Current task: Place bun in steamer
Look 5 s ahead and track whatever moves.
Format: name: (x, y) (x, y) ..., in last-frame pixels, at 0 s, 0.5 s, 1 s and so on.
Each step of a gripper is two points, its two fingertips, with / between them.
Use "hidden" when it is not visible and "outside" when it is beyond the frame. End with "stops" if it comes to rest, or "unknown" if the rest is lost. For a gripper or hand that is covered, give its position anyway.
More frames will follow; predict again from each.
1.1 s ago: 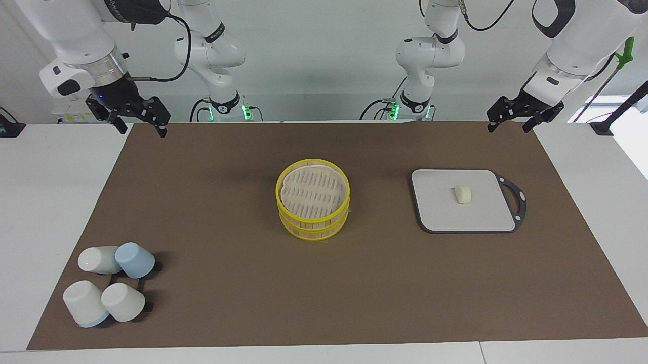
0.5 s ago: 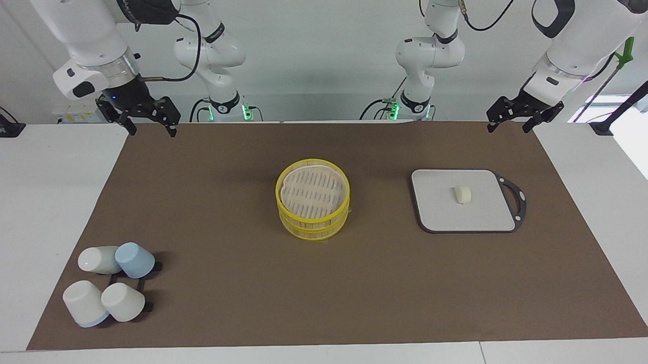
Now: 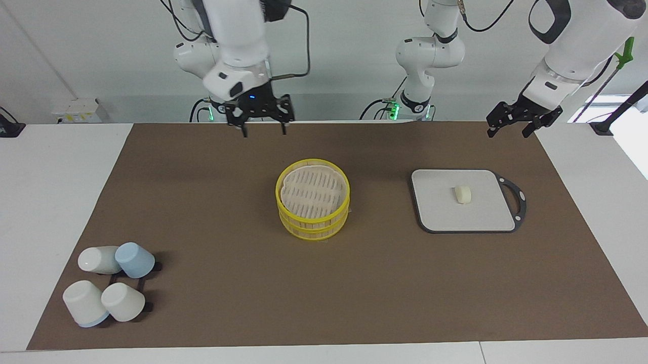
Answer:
yellow-rimmed steamer lid: (313, 193) (313, 193) (313, 193) (312, 193) (311, 192) (287, 187) (212, 183) (137, 189) (145, 187) (161, 184) (232, 180)
small white bun: (463, 194) (463, 194) (463, 194) (466, 192) (474, 185) (484, 169) (447, 167) (319, 193) stops
robot's left gripper: (491, 136)/(523, 136) (459, 173)/(486, 172) (446, 192)/(471, 192) (454, 194)/(463, 194) (469, 181)/(477, 181) (476, 158)/(485, 157) (372, 177)/(380, 174) (310, 193)/(319, 192) (307, 197)/(324, 194) (362, 181)/(388, 171) (474, 147)/(504, 141)
robot's right gripper: (253, 137)/(288, 135) (329, 181)/(359, 179) (330, 192)/(357, 191) (336, 193)/(349, 192) (346, 191)/(349, 191) (294, 181)/(297, 181) (201, 170)/(204, 170) (181, 169)/(184, 168) (193, 167)/(196, 166) (199, 168)/(202, 167) (274, 172)/(277, 171)

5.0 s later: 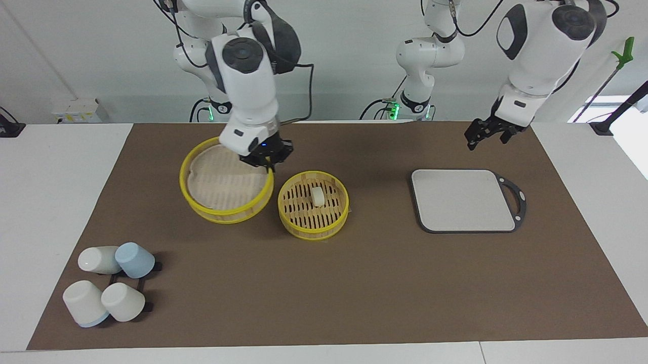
yellow-rimmed steamer lid: (227, 180) (303, 187) (308, 191) (312, 195) stops
robot's left gripper: (470, 149)/(500, 142) (491, 132)/(523, 128) (494, 131)/(526, 126) (488, 133)/(519, 130) (484, 132)/(515, 130) (483, 132)/(514, 130) (485, 131)/(517, 130) stops
robot's right gripper: (267, 171)/(269, 171) (341, 186)/(343, 186) (343, 192)/(346, 192) (348, 195)/(351, 194) (347, 193)/(350, 193) (345, 194)/(352, 193) (308, 190)/(339, 188) (204, 169)/(240, 167) (157, 144)/(194, 142) (168, 140)/(206, 137) (149, 141)/(186, 140)

